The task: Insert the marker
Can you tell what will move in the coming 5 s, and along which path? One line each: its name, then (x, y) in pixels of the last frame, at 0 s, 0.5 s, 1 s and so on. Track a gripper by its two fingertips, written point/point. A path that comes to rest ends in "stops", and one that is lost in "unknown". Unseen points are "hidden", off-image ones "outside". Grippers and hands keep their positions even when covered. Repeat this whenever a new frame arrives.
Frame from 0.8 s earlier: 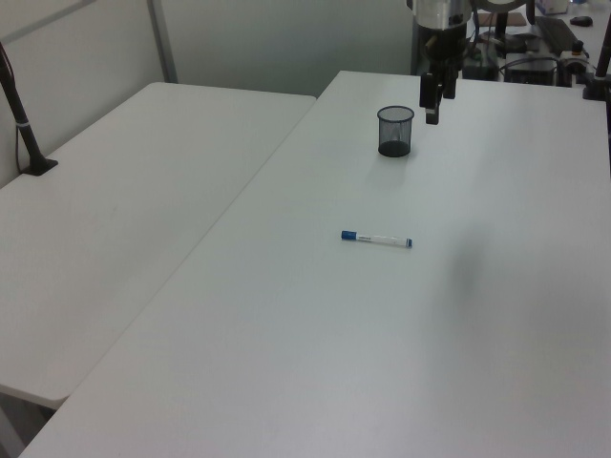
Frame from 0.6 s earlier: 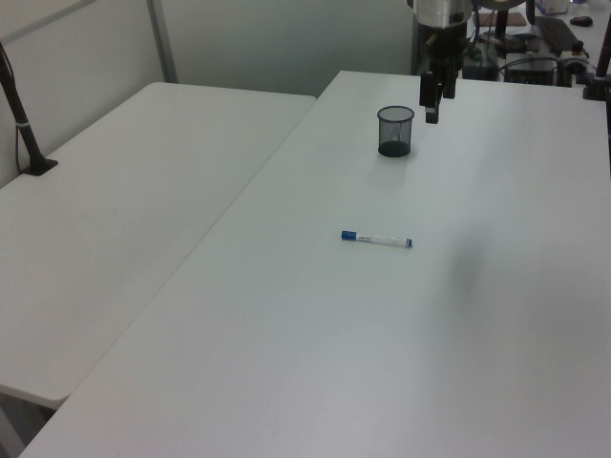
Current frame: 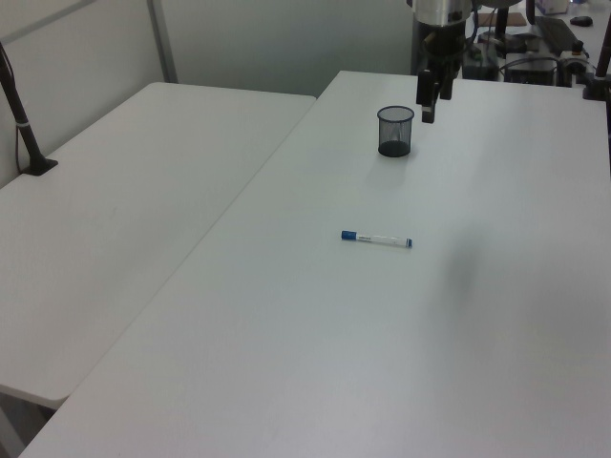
white marker with blue cap: (376, 239) (376, 239) (376, 239) (376, 239) (376, 239) (368, 190) (386, 111) (390, 72) (386, 92) (389, 124) (390, 126)
gripper: (444, 100)/(428, 121) (407, 133)/(391, 154) (371, 189)/(358, 212) (361, 223)/(354, 238) (353, 234)/(351, 239) (346, 196)/(343, 200) (371, 97)/(367, 100) (379, 55)/(375, 58) (375, 75)/(370, 78) (380, 72)/(362, 83) (368, 99)/(349, 117)

